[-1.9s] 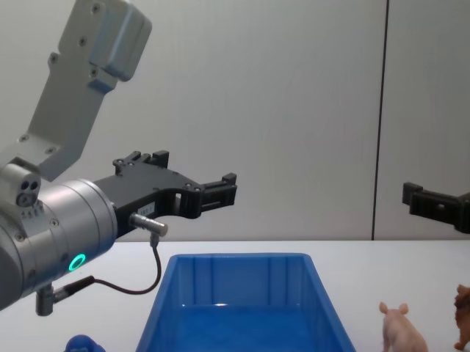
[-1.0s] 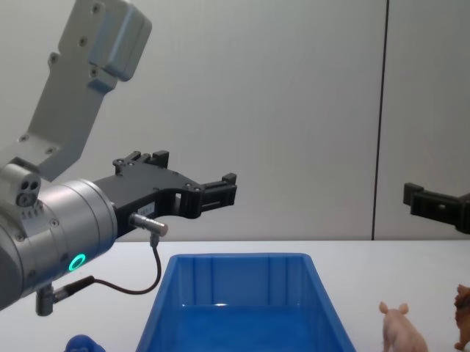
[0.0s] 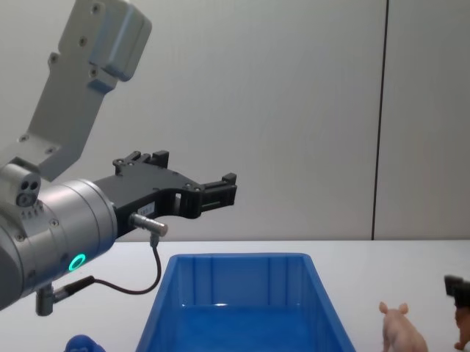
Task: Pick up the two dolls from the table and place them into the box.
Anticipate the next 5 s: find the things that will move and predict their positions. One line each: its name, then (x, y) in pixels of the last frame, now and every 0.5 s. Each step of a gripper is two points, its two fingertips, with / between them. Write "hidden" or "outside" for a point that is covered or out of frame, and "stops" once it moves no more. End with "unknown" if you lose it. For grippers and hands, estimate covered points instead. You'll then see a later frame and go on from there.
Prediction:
brown toy lion: (469, 319) (469, 319) (469, 319) (462, 317) (455, 260) (400, 204) (314, 205) (244, 323) (233, 324) (229, 325) (229, 325)
robot's right gripper: (448, 290)/outside (451, 331)/outside outside (467, 350)/outside (453, 291)/(469, 286) (397, 234)/(412, 228) (311, 234)/(325, 228) (241, 258)/(274, 243) (258, 258)/(306, 236) (316, 280)/(368, 257) (358, 307)/(415, 283)

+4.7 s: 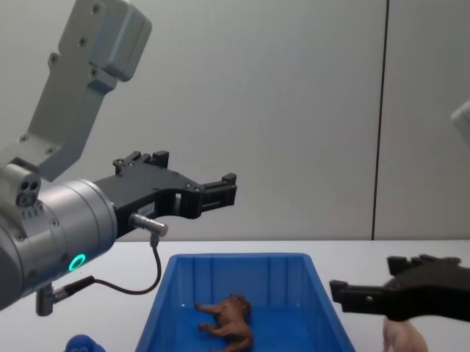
pink toy pig: (403, 334) (404, 333) (404, 333) (405, 333) (405, 308) (394, 265) (344, 238) (281, 326) (264, 351) stops
robot's left gripper: (165, 161)/(228, 184) (165, 161)/(228, 184) (165, 161)/(228, 184) (165, 161)/(228, 184) (165, 161)/(228, 184) (165, 161)/(228, 184) (165, 161)/(228, 184) (165, 161)/(228, 184) (165, 161)/(228, 184) (165, 161)/(228, 184) (134, 170)/(196, 194)
robot's right gripper: (334, 292)/(387, 269) (370, 315)/(427, 292) (388, 350)/(446, 329) outside/(430, 347) (398, 341)/(419, 335) (387, 279)/(408, 271) (334, 228)/(353, 221) (266, 233)/(298, 219) (275, 237)/(323, 213) (320, 251)/(368, 226) (336, 257)/(384, 232)

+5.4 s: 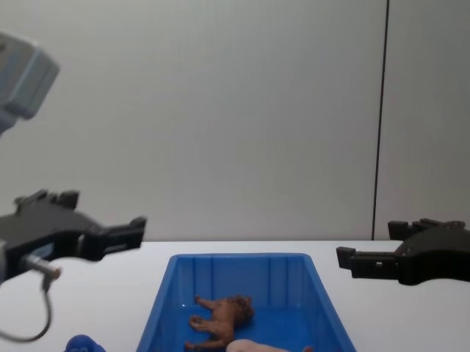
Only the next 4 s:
blue toy figure: (84, 349) (84, 349) (84, 349) (82, 340) (80, 331) (79, 322) hidden hidden hidden
robot's left gripper: (75, 201)/(138, 227) (42, 252)/(103, 279) (48, 294)/(106, 322) (56, 328)/outside (59, 347)/outside (66, 316)/(95, 328) (120, 246)/(143, 257) (201, 213)/(247, 235) (227, 188)/(283, 215)

